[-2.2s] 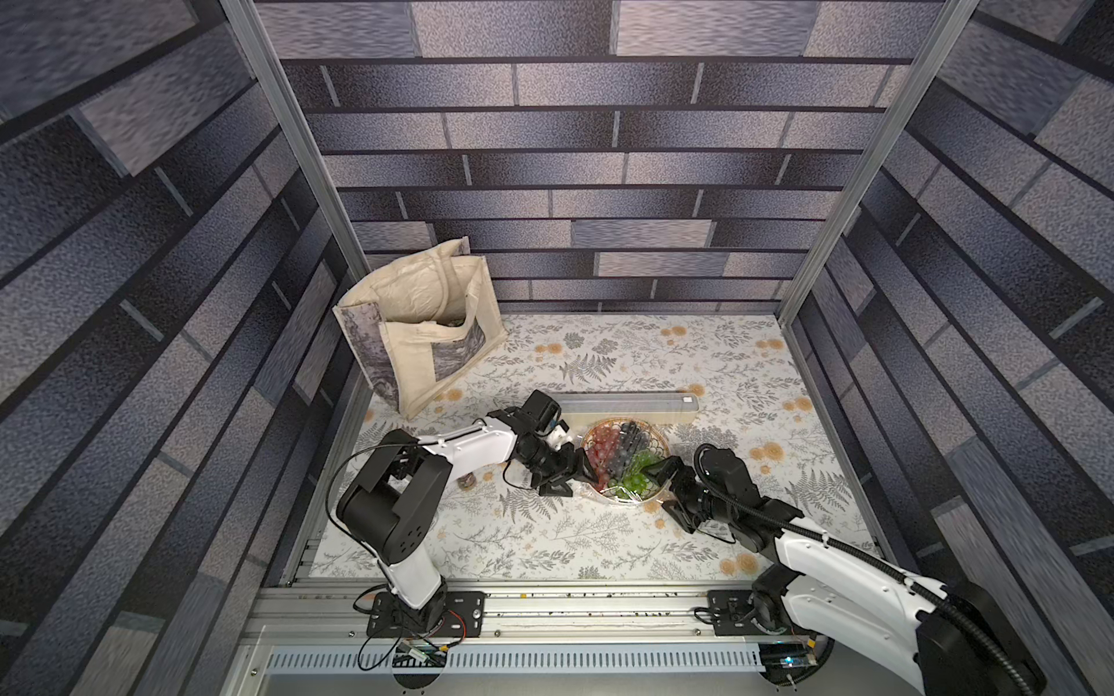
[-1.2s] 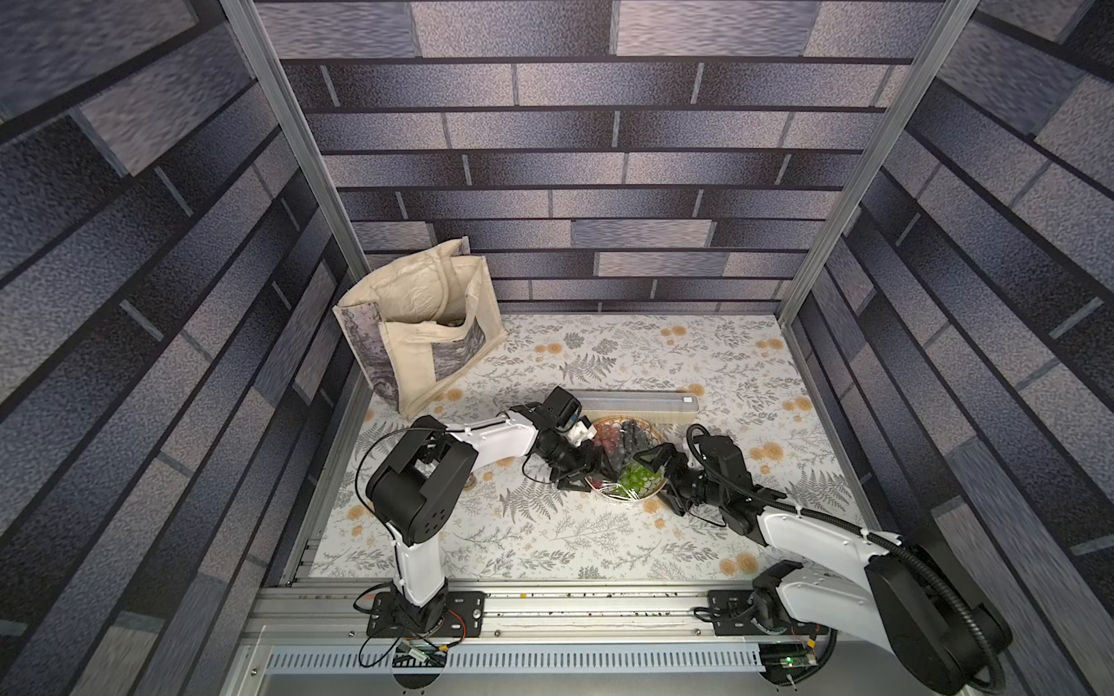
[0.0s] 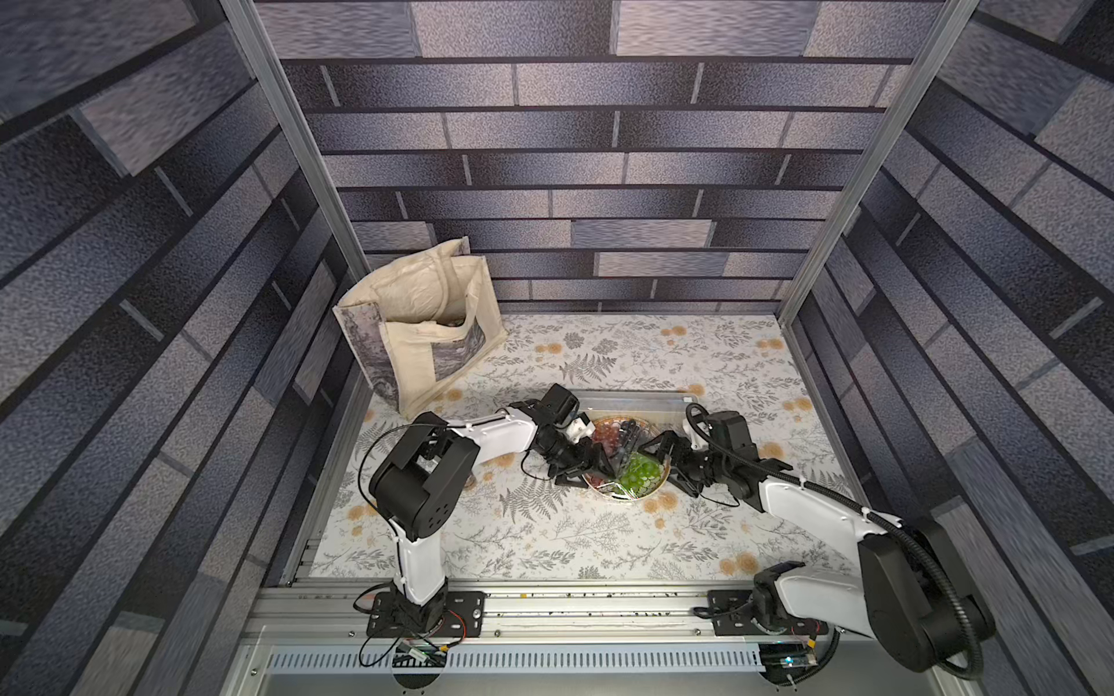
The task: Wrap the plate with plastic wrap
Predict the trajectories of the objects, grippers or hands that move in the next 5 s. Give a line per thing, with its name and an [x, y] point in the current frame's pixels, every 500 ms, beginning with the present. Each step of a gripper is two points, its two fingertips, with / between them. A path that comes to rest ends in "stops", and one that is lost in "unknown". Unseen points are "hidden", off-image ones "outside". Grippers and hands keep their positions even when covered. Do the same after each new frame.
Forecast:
robot's left gripper: [588, 485]/[613, 476] [571, 432]/[596, 433] [666, 372]/[682, 387] [672, 382]/[685, 397] [677, 378]/[689, 392] [677, 389]/[687, 402] [684, 392]/[691, 400] [686, 395]/[689, 399] [687, 396]/[688, 399] stops
robot's right gripper: [639, 449]/[662, 474] [697, 411]/[716, 431] [705, 396]/[714, 407] [699, 400]/[706, 408] [693, 401]/[697, 406] stops

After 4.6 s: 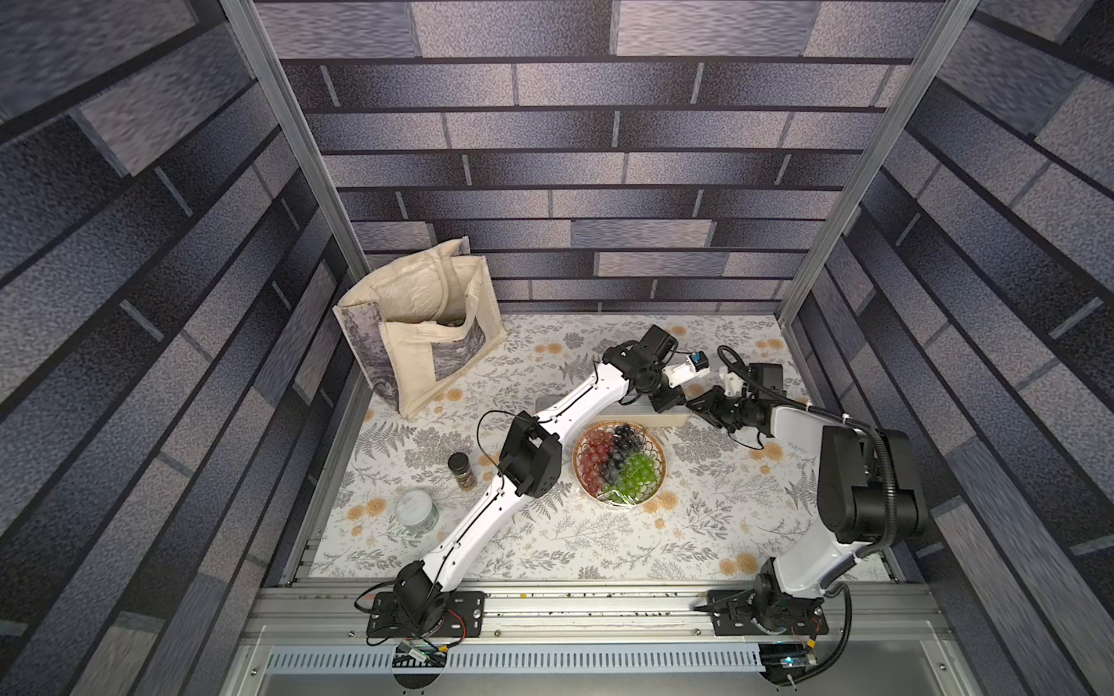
robot's left gripper: [681, 399]/[683, 402] [677, 399]/[679, 402] [671, 400]/[673, 404] [658, 400]/[660, 404] [623, 401]/[626, 406] [590, 403]/[593, 408] [557, 403]/[561, 409] [520, 395]/[534, 410] [536, 420]/[563, 428] [541, 425]/[566, 416] [537, 384]/[560, 375]
robot's right gripper: [689, 405]/[693, 408] [689, 405]/[693, 408] [688, 406]/[692, 409] [688, 407]/[692, 410] [688, 407]/[692, 410] [688, 407]/[692, 410] [688, 407]/[692, 410] [688, 406]/[695, 411] [690, 394]/[708, 412] [671, 404]/[684, 430] [672, 370]/[685, 394]

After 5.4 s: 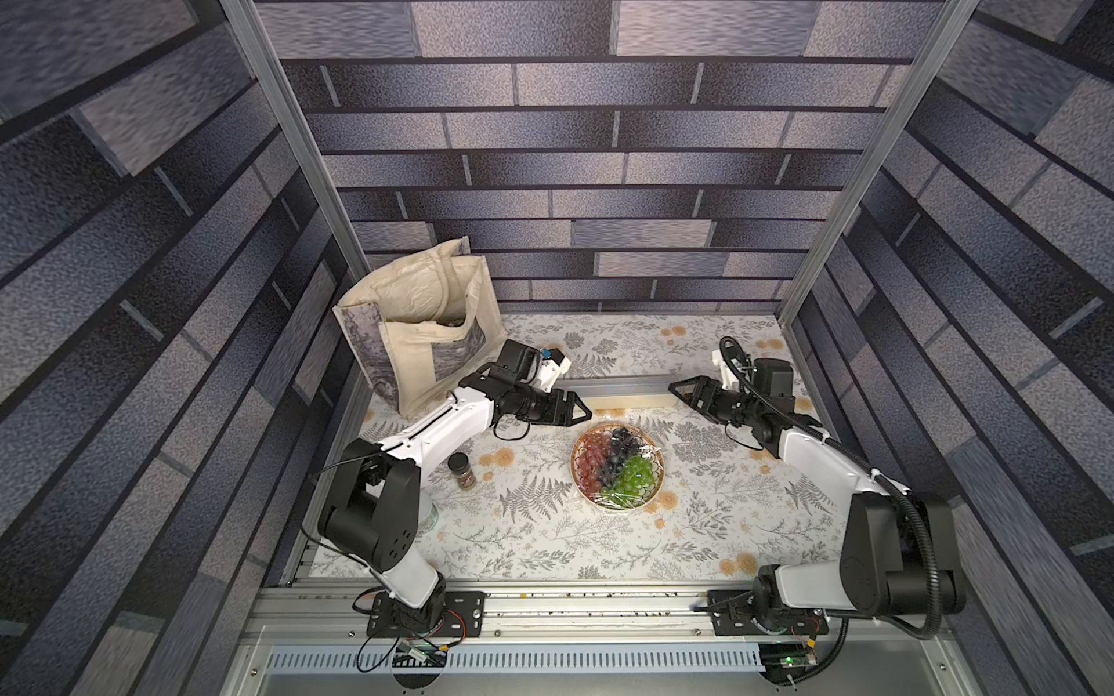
robot's left gripper: [565, 415]/[589, 416] [566, 435]/[591, 433] [577, 454]/[601, 450] [579, 460]/[603, 452] [556, 448]/[580, 439] [570, 479]/[595, 471] [575, 470]/[600, 461] [553, 461]/[577, 451] [557, 491]/[583, 481] stops
robot's right gripper: [668, 388]/[682, 398] [636, 417]/[653, 432] [627, 425]/[643, 442] [619, 428]/[632, 450] [640, 432]/[664, 449] [629, 460]/[655, 478] [620, 461]/[645, 483] [631, 420]/[656, 428] [589, 416]/[608, 417] [587, 424]/[606, 424] [592, 432]/[610, 434]

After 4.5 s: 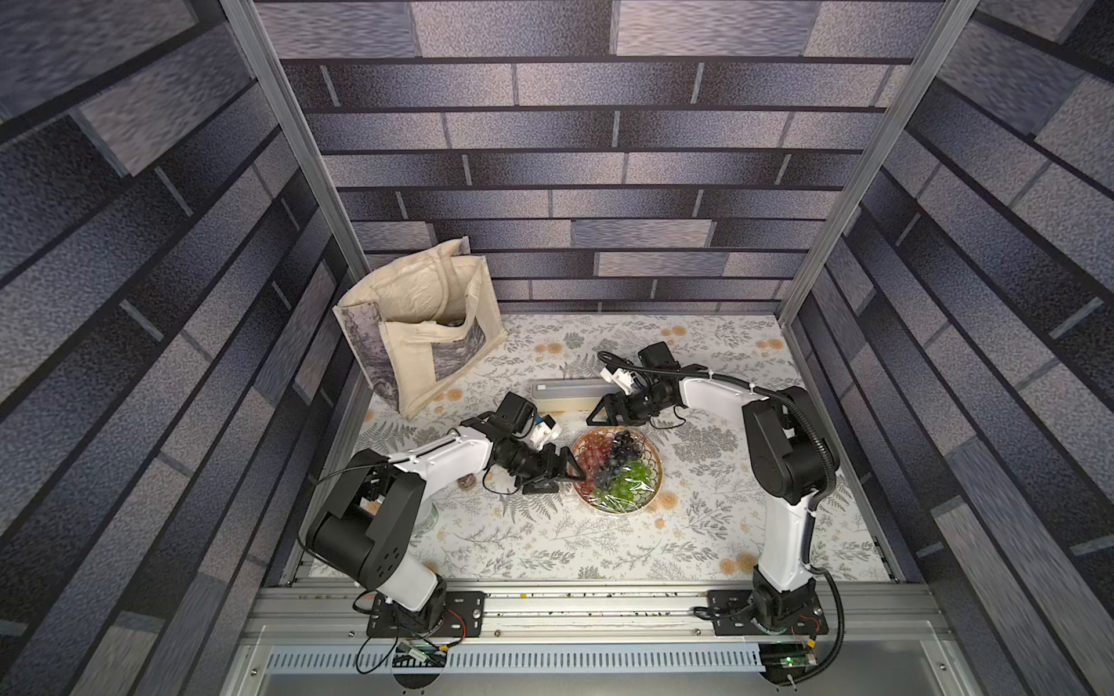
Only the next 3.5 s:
robot's left gripper: [559, 490]/[585, 480] [562, 496]/[588, 485] [568, 506]/[595, 496] [582, 492]/[608, 482] [566, 478]/[592, 466] [502, 433]/[532, 421] [392, 409]/[425, 386] [402, 407]/[443, 394]
robot's right gripper: [587, 424]/[606, 424] [592, 432]/[610, 434] [641, 424]/[666, 433] [651, 462]/[673, 483] [629, 460]/[645, 488] [656, 434]/[681, 458] [711, 416]/[752, 427] [705, 416]/[746, 420]

